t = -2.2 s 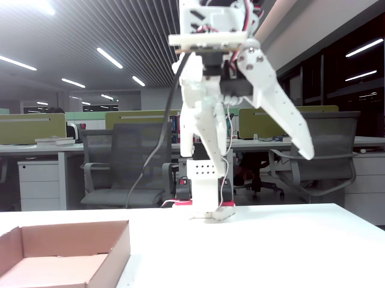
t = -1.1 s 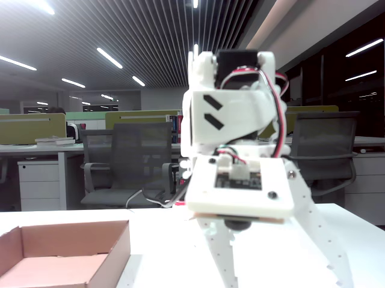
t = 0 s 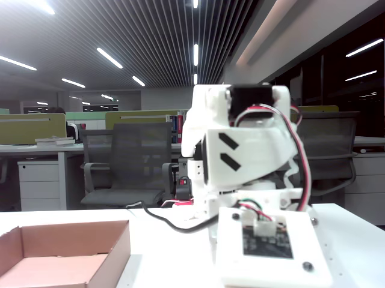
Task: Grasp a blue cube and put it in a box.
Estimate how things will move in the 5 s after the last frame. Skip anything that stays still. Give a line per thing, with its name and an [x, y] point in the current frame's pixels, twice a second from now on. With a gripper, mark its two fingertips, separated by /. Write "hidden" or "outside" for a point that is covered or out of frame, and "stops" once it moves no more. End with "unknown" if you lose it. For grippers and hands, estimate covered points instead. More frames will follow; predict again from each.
blue cube: hidden hidden hidden hidden hidden hidden hidden hidden hidden [267, 272] [219, 234]
white robot gripper: outside outside outside outside outside outside outside outside outside [237, 272]/[304, 271] [192, 232]/[251, 231]

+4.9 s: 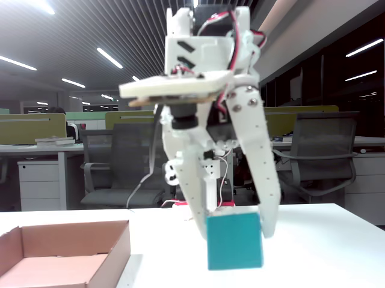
blue cube: [235, 241] [158, 208] [110, 211] [63, 215] [50, 239] [52, 270] [53, 270] [54, 269] stops
white robot gripper: [206, 239]/[268, 236] [137, 207]/[182, 207] [97, 210]/[127, 211] [56, 212]/[71, 215] [45, 234]/[56, 241] [44, 268]/[57, 281] [44, 269]/[58, 284] [48, 266]/[68, 284] [50, 259]/[77, 276] [48, 225]/[72, 233] [58, 170]/[83, 168]

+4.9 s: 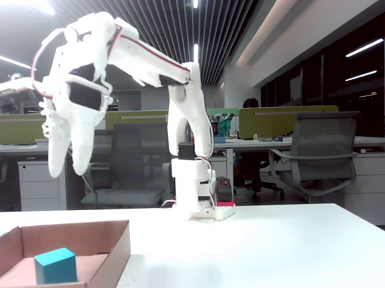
white robot gripper: [54, 177]/[79, 175] [78, 159]/[103, 156] [109, 164]/[136, 163] [155, 190]/[191, 189] [184, 215]/[221, 215] [190, 224]/[227, 224] [192, 229]/[228, 230] stops

